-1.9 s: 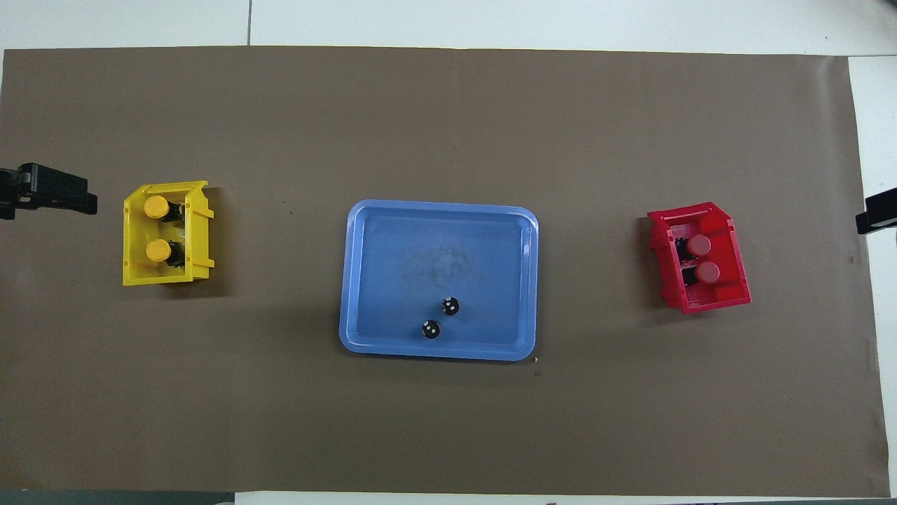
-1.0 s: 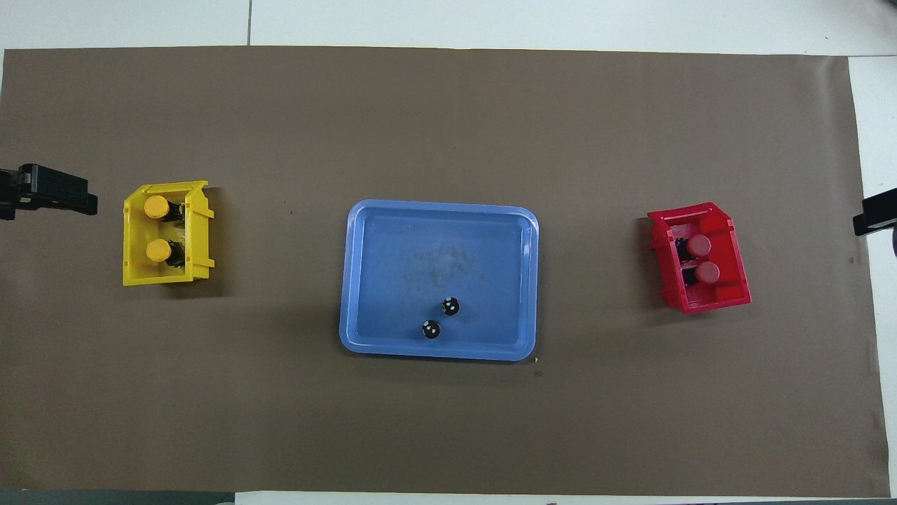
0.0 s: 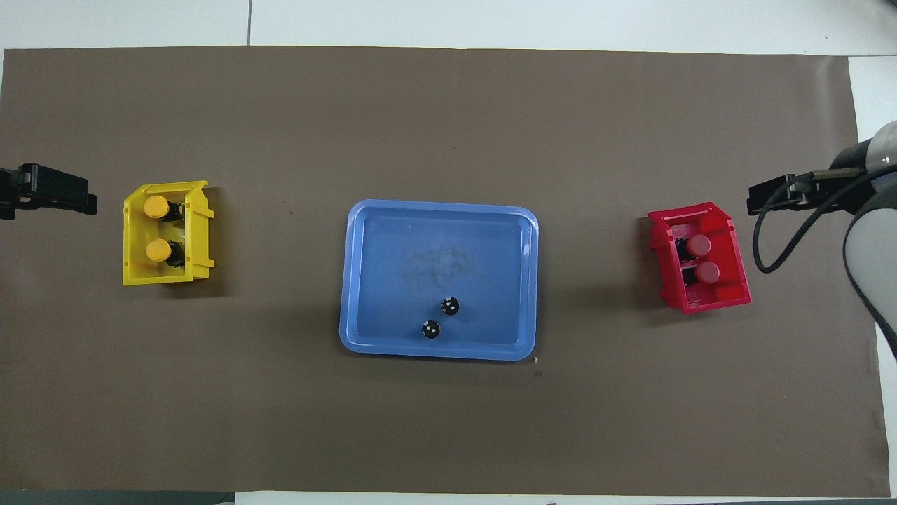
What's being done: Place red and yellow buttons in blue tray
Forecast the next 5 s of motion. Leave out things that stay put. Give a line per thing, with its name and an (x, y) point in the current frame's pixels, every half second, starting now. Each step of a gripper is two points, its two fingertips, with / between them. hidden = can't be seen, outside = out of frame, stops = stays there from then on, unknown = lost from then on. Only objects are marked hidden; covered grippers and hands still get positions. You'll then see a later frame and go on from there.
red button: (694, 247) (694, 247) (694, 247) (694, 247) (694, 247) (694, 247) (681, 230) (619, 205) hidden hidden (454, 254)
robot's right gripper: (825, 204)/(754, 206) (758, 212)/(708, 214) (729, 225)/(689, 227) (721, 233)/(684, 235) (717, 238)/(682, 240) (708, 241)/(685, 244) (712, 223)/(687, 227) (618, 198)/(591, 200) (501, 228)/(478, 226) (477, 249)/(445, 246) (572, 189)/(526, 188)

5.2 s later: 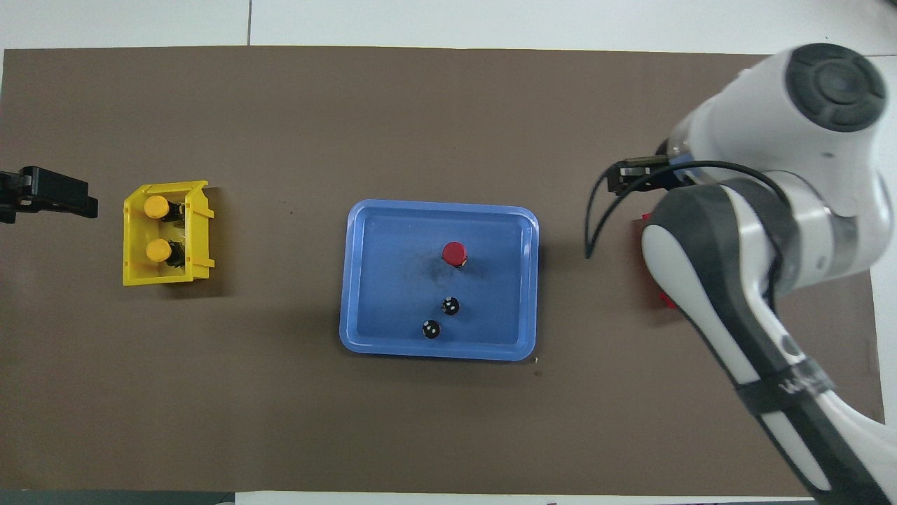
red button: hidden (704, 274) (704, 274) (704, 274) (704, 274) (678, 251) (633, 219) (593, 221) (595, 222) (579, 226) (532, 243)
yellow button: (163, 209) (163, 209) (163, 209) (163, 209) (163, 209) (210, 202) (292, 200) (379, 245) (410, 258) stops
robot's left gripper: (87, 208)/(10, 214) (124, 200)/(62, 203) (147, 184)/(102, 188) (171, 199)/(130, 203) (170, 205)/(146, 208) (149, 185)/(124, 187) (312, 193)/(287, 198) (393, 246)/(370, 250) (414, 250)/(390, 255) (362, 229)/(303, 242) (189, 202)/(128, 208)
robot's right gripper: (681, 190)/(631, 193) (743, 250)/(705, 255) (734, 260)/(698, 265) (726, 263)/(691, 269) (716, 270)/(694, 274) (735, 252)/(712, 257) (626, 212)/(599, 213) (610, 216)/(584, 215) (606, 219)/(581, 218) (584, 224)/(558, 223) (549, 238)/(526, 236)

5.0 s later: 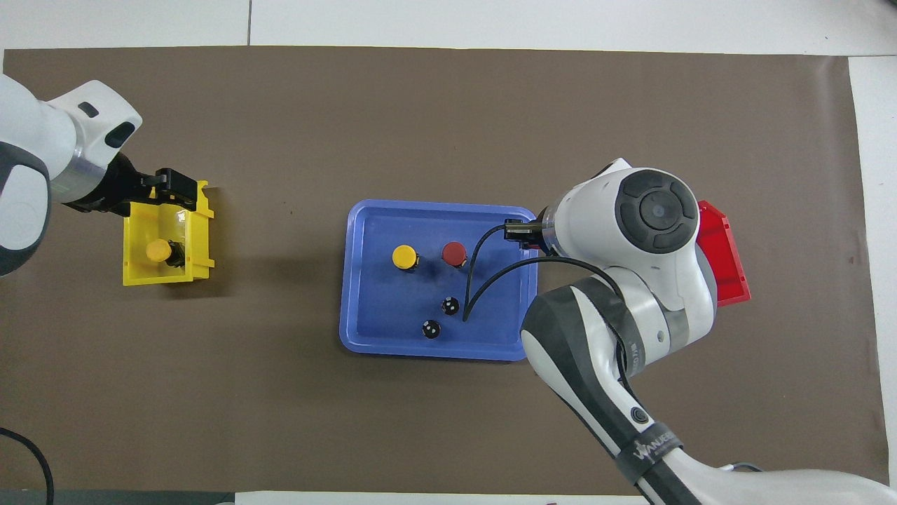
red button: (533, 243) (508, 254) stops
yellow button: (164, 252) (164, 252) (164, 252) (164, 252) (163, 241) (160, 216) (293, 235) (348, 251) (362, 257) stops
robot's left gripper: (189, 202)/(128, 208) (171, 223)/(128, 227) (169, 237)/(130, 240) (168, 240)/(132, 243) (169, 243)/(145, 245) (158, 213)/(131, 213) (305, 218)/(279, 222) (358, 237)/(335, 243) (366, 243)/(344, 248) (367, 245)/(345, 251) (374, 244)/(330, 255)
robot's right gripper: (550, 238)/(526, 236) (518, 257)/(496, 256) (585, 215)/(527, 209) (765, 204)/(692, 190) outside/(842, 211) outside/(854, 215) outside/(852, 217) outside/(844, 218) stops

